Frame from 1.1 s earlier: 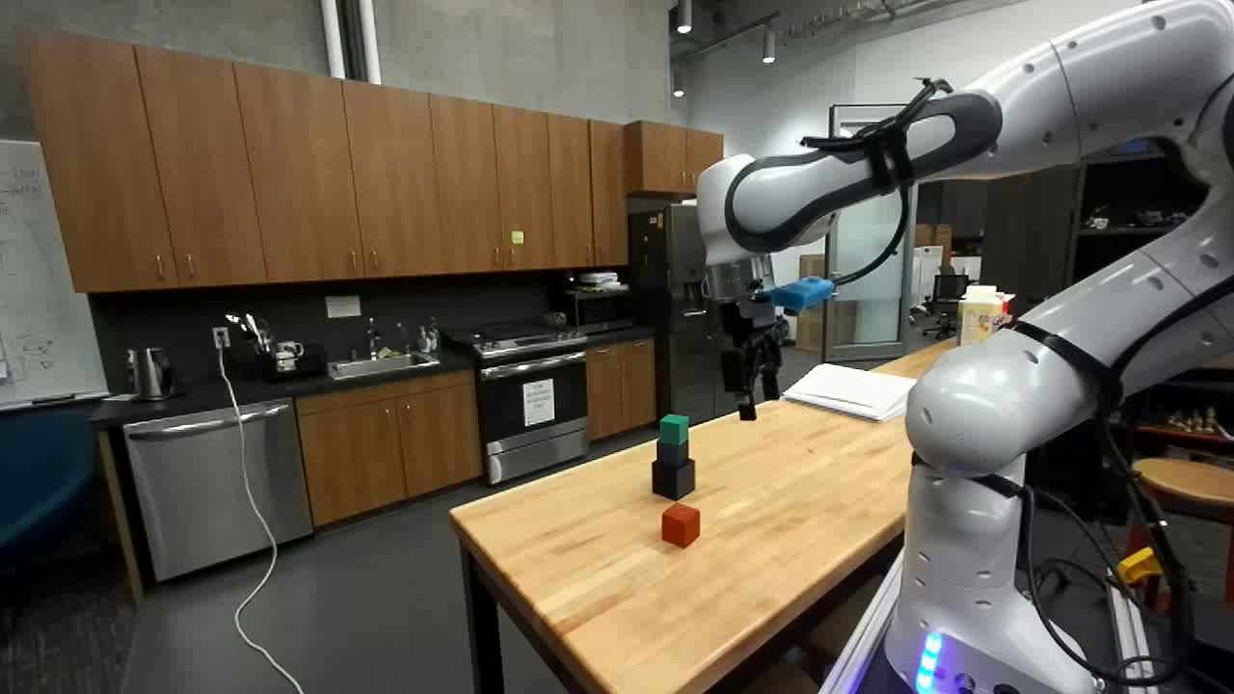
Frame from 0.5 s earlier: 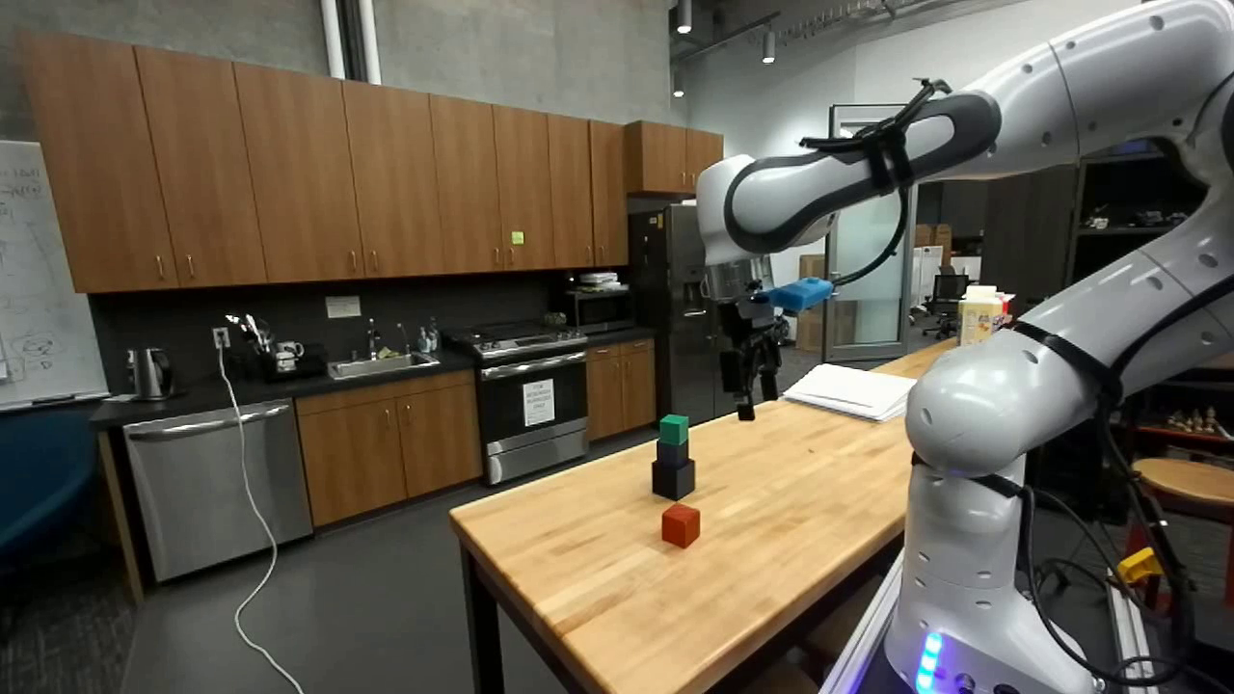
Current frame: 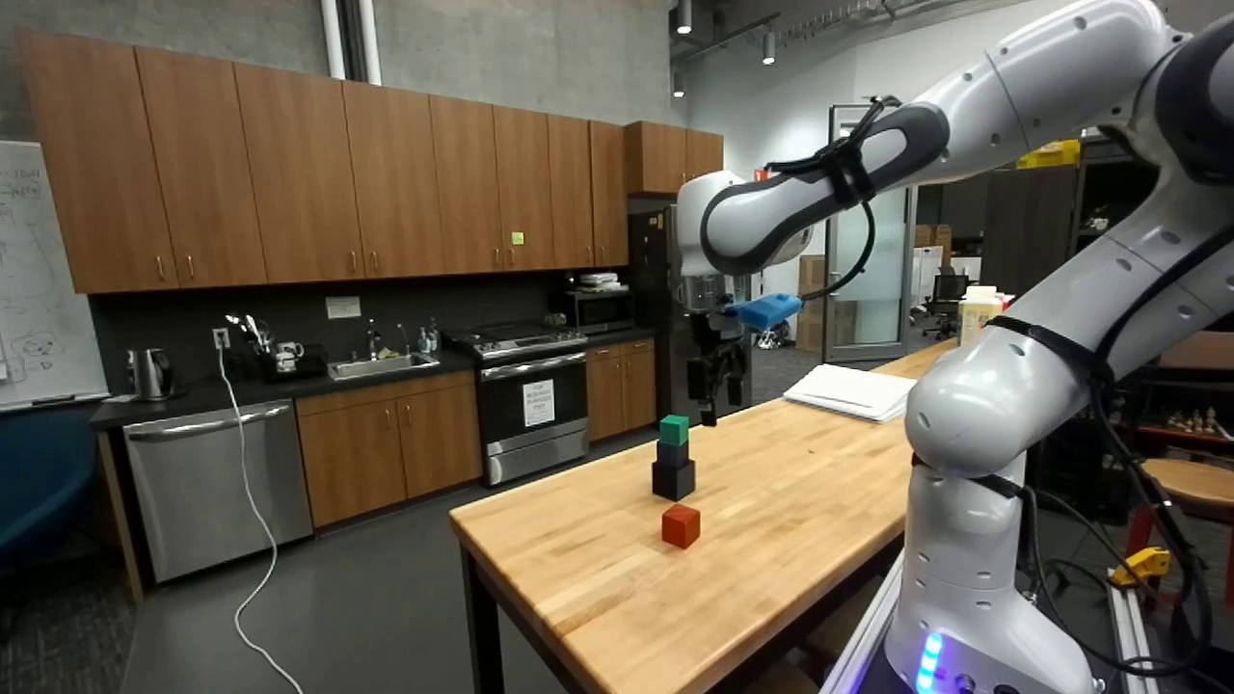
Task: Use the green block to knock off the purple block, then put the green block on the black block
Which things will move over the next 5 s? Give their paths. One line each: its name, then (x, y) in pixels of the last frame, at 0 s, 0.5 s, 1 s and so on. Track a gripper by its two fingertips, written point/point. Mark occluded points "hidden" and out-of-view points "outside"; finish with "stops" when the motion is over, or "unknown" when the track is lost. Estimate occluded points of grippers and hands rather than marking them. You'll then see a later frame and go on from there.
gripper: (734, 407)/(710, 427) (710, 391)/(686, 411) (694, 385)/(674, 403) (680, 393)/(662, 408) (687, 405)/(668, 419) (689, 420)/(675, 431) (685, 421)/(675, 428) (695, 411)/(684, 417) (699, 412)/(687, 418) (693, 420)/(681, 427) (681, 430)/(670, 438)

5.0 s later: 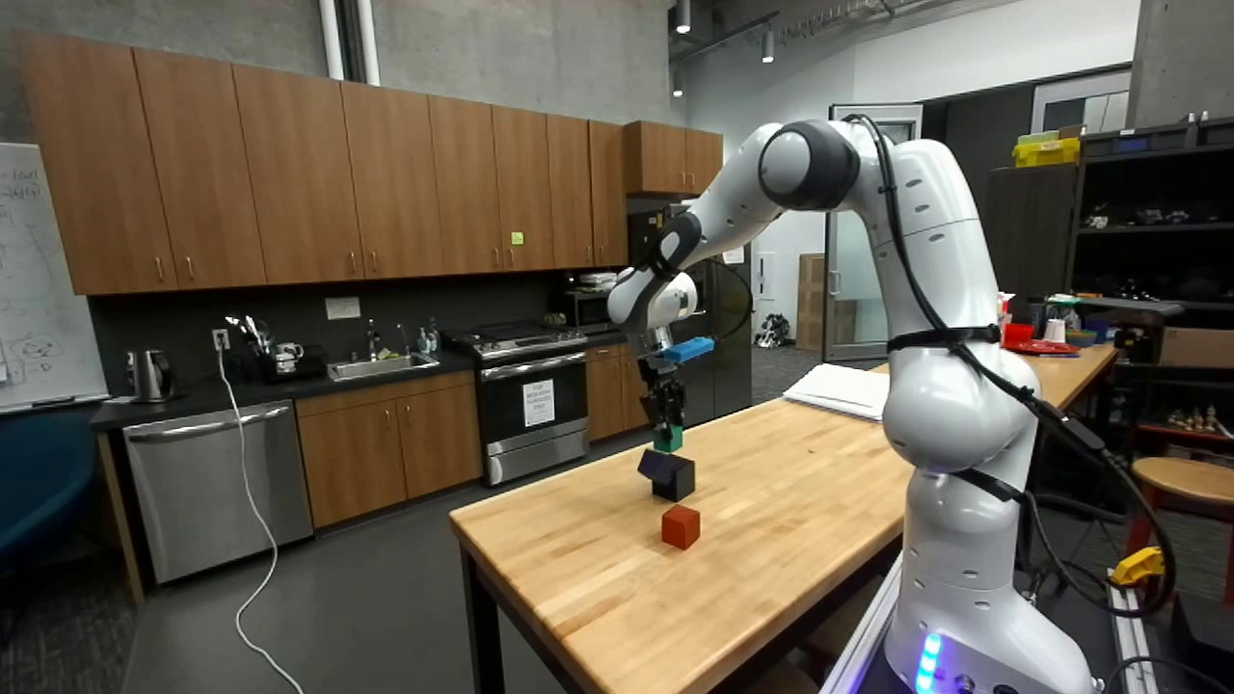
purple block: (657, 467) (601, 521) stops

